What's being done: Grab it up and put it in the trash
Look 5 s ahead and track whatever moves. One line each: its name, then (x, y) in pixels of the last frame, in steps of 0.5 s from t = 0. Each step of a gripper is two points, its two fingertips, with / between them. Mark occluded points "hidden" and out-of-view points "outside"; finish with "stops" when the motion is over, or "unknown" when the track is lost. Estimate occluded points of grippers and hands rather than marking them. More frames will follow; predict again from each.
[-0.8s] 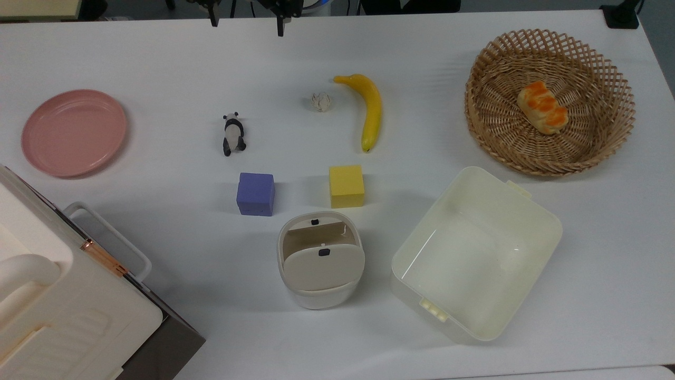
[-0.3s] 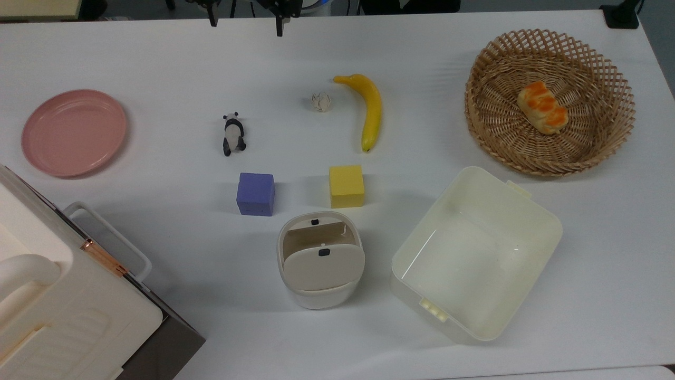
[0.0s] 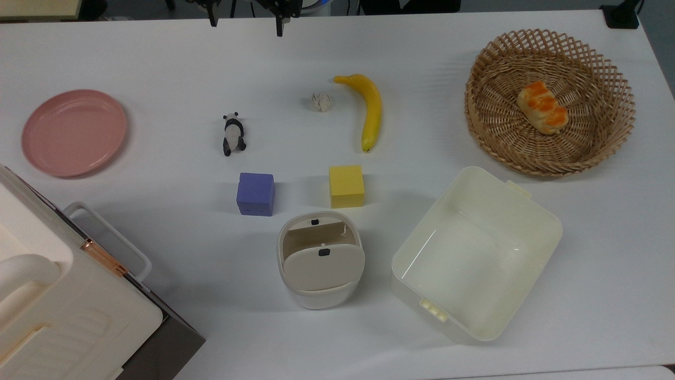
crumpled white paper ball: (321, 102) (321, 102) (321, 102) (321, 102) (321, 102) (321, 102) (321, 102) hidden hidden hidden (307, 164)
gripper: (218, 25)/(277, 33) (218, 25)/(277, 33) (220, 27)/(278, 35) (221, 34)/(279, 42) (227, 45)/(285, 50) (241, 55)/(295, 59) (272, 76)/(319, 76) (298, 100)/(337, 97) (318, 109)/(330, 108) (317, 121)/(327, 120) (301, 168)/(312, 168)

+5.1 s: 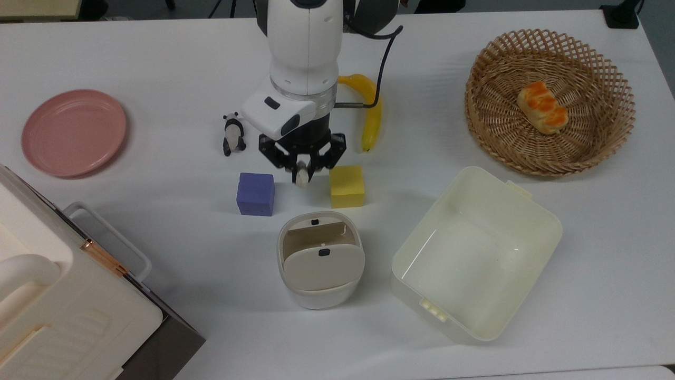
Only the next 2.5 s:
crumpled white paper ball: (303, 175) (307, 213) (316, 236) hidden hidden hidden
gripper: (297, 180)/(309, 180) (301, 219)/(313, 218) (300, 237)/(333, 236) (292, 232)/(341, 231) (274, 146)/(330, 147) (248, 48)/(307, 53)

